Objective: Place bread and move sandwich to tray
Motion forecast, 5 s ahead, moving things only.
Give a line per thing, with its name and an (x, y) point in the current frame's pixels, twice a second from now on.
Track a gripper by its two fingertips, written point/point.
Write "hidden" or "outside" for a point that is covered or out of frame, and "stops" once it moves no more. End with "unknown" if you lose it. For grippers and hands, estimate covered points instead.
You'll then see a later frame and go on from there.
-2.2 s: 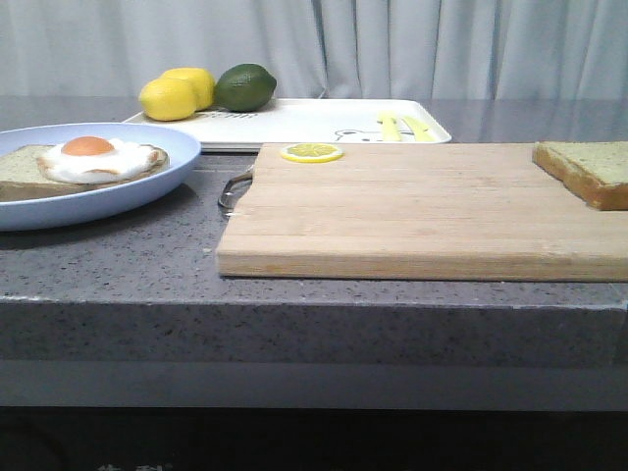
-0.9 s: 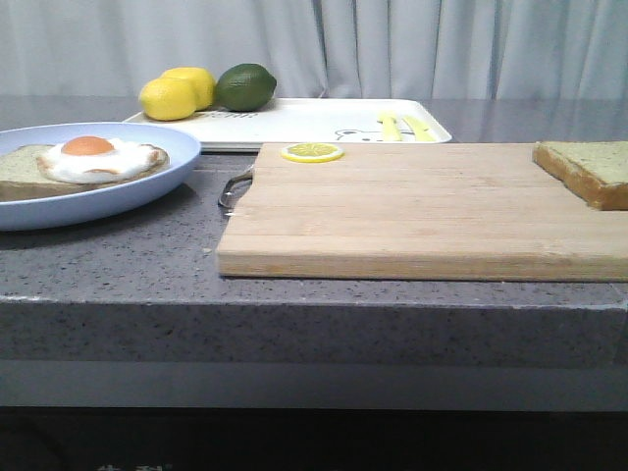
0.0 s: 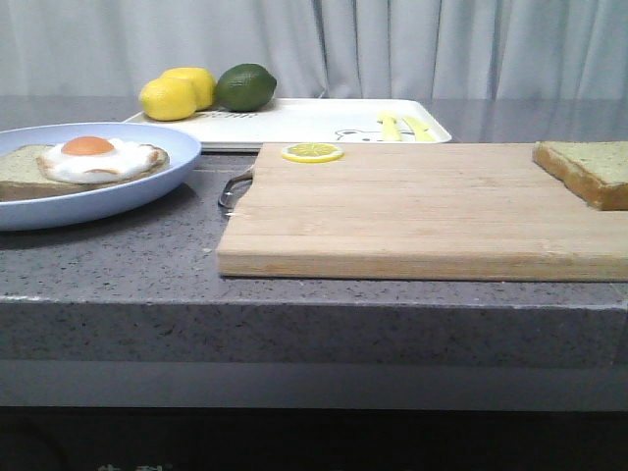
plain bread slice: (616, 174) (616, 174) (616, 174) (616, 174) (616, 174) (615, 174) (614, 174) (613, 174) (612, 163) (560, 97) (376, 28)

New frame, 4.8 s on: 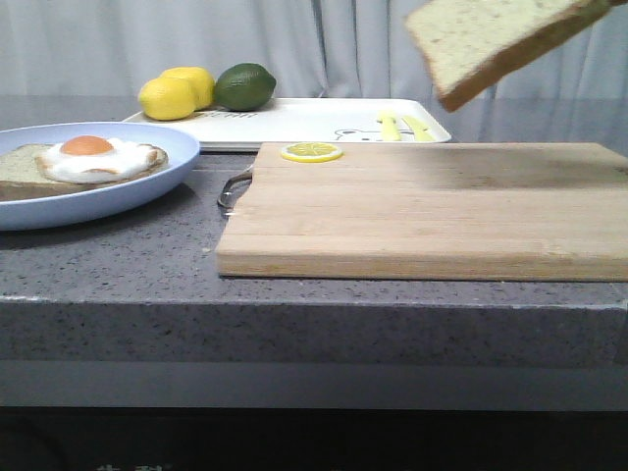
plain bread slice: (508, 35) (170, 16) (39, 22) (41, 60) (44, 99) (45, 111) (47, 121) (49, 132) (51, 143) stops
robot's right gripper: outside outside outside (114, 25)/(121, 39) (124, 59)/(130, 72) (125, 79)/(131, 92) (124, 95)/(131, 107) (131, 75)/(162, 127) (242, 51)/(288, 93) outside outside

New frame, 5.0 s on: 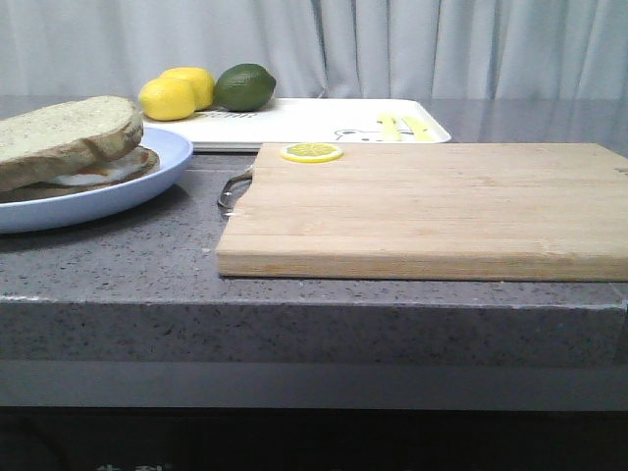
plain bread slice: (51, 143) (51, 143) (51, 143) (51, 143) (51, 143) (51, 143) (48, 144) (75, 53) (180, 34) (264, 29) (266, 73)
light blue plate: (53, 179) (53, 179) (53, 179) (53, 179) (53, 179) (53, 179) (54, 181) (84, 88) (183, 59) (262, 46) (262, 96)
bread slice with fried egg: (66, 173) (66, 173) (66, 173) (66, 173) (66, 173) (66, 173) (66, 178) (96, 91) (196, 63) (276, 50) (275, 96)
robot's left gripper: outside outside outside outside outside outside outside outside (133, 1)/outside (186, 70)/(188, 68) (195, 120)/(197, 118)

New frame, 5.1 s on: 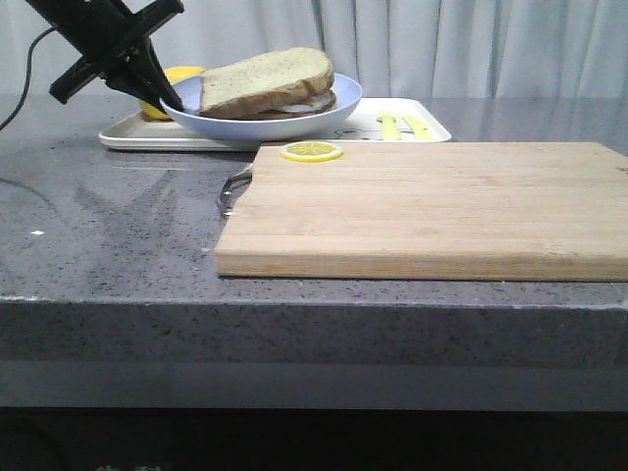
robot's left gripper: (196, 121)/(198, 119) (195, 113)/(210, 98) (165, 108)/(186, 86) (100, 10)/outside outside outside outside outside outside outside outside

